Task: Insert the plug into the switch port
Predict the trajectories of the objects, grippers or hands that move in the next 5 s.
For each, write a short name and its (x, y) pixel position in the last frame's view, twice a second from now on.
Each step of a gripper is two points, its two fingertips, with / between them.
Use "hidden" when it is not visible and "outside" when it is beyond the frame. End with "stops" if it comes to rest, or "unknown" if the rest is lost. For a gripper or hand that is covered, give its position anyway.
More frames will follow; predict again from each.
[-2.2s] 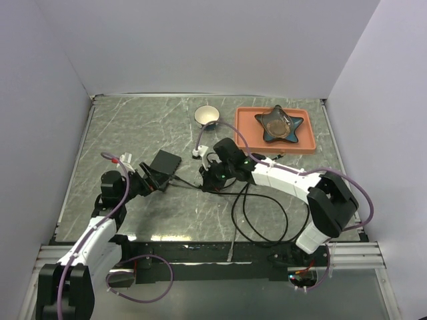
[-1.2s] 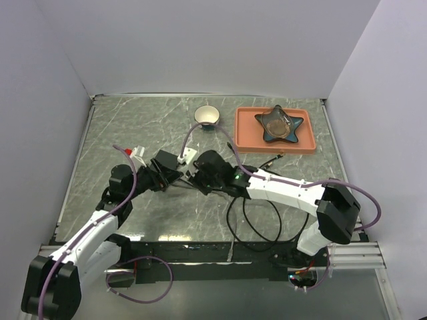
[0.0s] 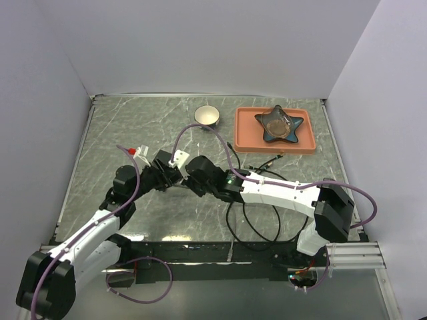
robot's left gripper: (179, 175)/(186, 172) (184, 173)/(185, 173) (186, 172)/(187, 172) (180, 170)/(181, 170) (182, 176)/(183, 176) (183, 178)/(183, 179) (183, 178)/(183, 178) (182, 176)/(182, 177) (180, 173)/(184, 179) (166, 154)/(177, 154) (149, 154)/(164, 148)
robot's right gripper: (191, 184)/(191, 184) (189, 184)/(189, 184) (188, 181)/(188, 181) (187, 186)/(198, 172) (189, 190)/(195, 172) (184, 190)/(186, 180) (181, 186)/(182, 182) (180, 185)/(180, 184) (181, 182)/(181, 182) (196, 173)/(196, 173) (205, 178)/(205, 178)

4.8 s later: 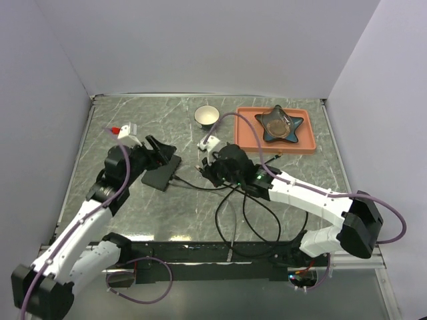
black cable with gold plugs: (243, 205) (239, 205) (236, 202) (233, 199) stops
robot's left gripper: (159, 151)/(174, 147) (145, 159)/(159, 151) (144, 163)/(157, 155) (148, 164)/(160, 158) (150, 164)/(161, 159) (151, 165)/(161, 159) (151, 165)/(161, 159) (151, 164)/(161, 159) (152, 163)/(162, 159) (155, 162)/(164, 159) (156, 161)/(164, 158)
robot's right gripper: (204, 174)/(204, 174) (203, 179)/(203, 179) (191, 166)/(191, 166) (189, 173)/(189, 173) (186, 174)/(186, 174) stops

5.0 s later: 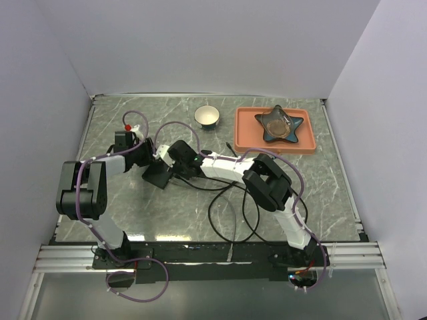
black network switch: (162, 169) (163, 170) (165, 171) (165, 172) (165, 173) (165, 173) (165, 176) stops
robot's left gripper: (156, 161)/(164, 158) (158, 162)/(165, 160) (159, 163)/(166, 161) (159, 164)/(166, 162) (159, 165)/(166, 164) (159, 165)/(166, 164) (159, 166)/(171, 164) (149, 175)/(164, 168) (131, 166)/(149, 156) (142, 180)/(156, 169) (145, 182)/(158, 170)
robot's right gripper: (183, 173)/(183, 173) (184, 173)/(184, 173) (185, 175)/(185, 175) (185, 176)/(185, 176) (184, 176)/(184, 176) (184, 176)/(184, 176) (184, 180)/(185, 178) (169, 177)/(174, 168) (183, 180)/(197, 163) (219, 170)/(242, 162) (247, 161)/(270, 163)

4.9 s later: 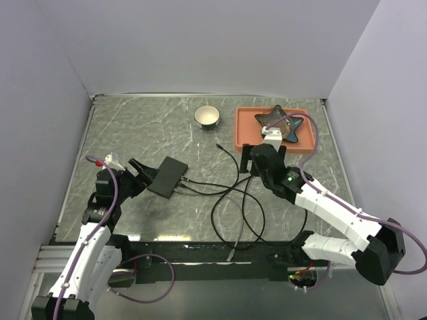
long black cable: (274, 206) (274, 206) (276, 205) (279, 201) (275, 195) (272, 189) (262, 189) (250, 192) (242, 194) (242, 195) (240, 198)
robot's left gripper: (145, 181)/(158, 170) (146, 182)/(159, 170) (147, 182)/(160, 171) (146, 182)/(160, 171) (147, 181)/(161, 170) (148, 180)/(161, 170) (160, 180)/(170, 173) (158, 170)/(167, 167) (161, 171)/(166, 169) (163, 170)/(163, 169) (162, 171)/(162, 171)
robot's right gripper: (244, 161)/(267, 162) (248, 175)/(262, 177) (247, 183)/(253, 184) (259, 170)/(259, 170) (313, 127)/(313, 127) (253, 128)/(253, 128) (206, 198)/(206, 198) (200, 201)/(200, 201) (201, 210)/(201, 210) (203, 211)/(203, 211) (199, 211)/(202, 193)

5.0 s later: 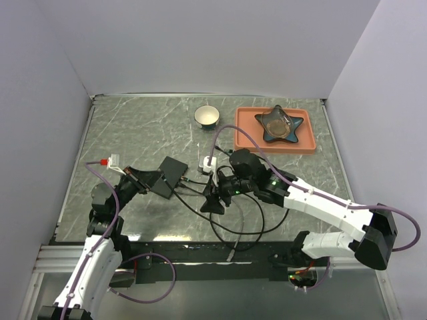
long black cable: (240, 198) (240, 198) (240, 201) (240, 202) (240, 202) (240, 202) (240, 202) (241, 203) (247, 202) (263, 196) (267, 195)
robot's left gripper: (162, 171)/(162, 171) (163, 170)/(163, 170) (166, 177)/(166, 178) (165, 179)/(165, 179) (164, 178)/(164, 178) (164, 178)/(164, 178) (164, 177)/(164, 178) (161, 174)/(164, 179) (147, 167)/(156, 172) (149, 169)/(160, 168) (146, 182)/(160, 173)
robot's right gripper: (200, 211)/(202, 195) (188, 201)/(195, 182) (169, 189)/(175, 177) (164, 182)/(166, 177) (166, 187)/(168, 182) (164, 188)/(165, 186) (163, 187)/(163, 187) (164, 187)/(164, 187) (177, 186)/(177, 186) (210, 179)/(210, 179) (215, 195)/(215, 195)

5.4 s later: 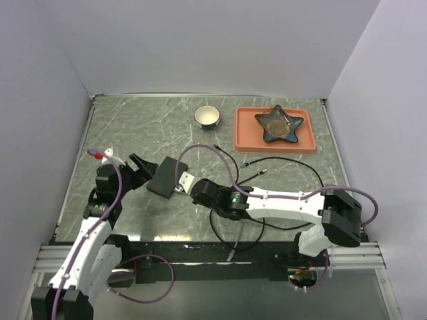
long black cable: (266, 196) (268, 191) (264, 186) (262, 183) (264, 186) (263, 186) stops
robot's left gripper: (141, 174)/(156, 165) (141, 164)/(159, 155) (153, 166)/(169, 160) (161, 164)/(174, 160) (164, 164)/(178, 161) (163, 164)/(176, 161) (164, 167)/(176, 165) stops
robot's right gripper: (210, 192)/(210, 192) (208, 182)/(208, 182) (202, 172)/(202, 172) (202, 167)/(202, 167) (203, 172)/(203, 172) (203, 176)/(203, 176) (199, 176)/(199, 176) stops

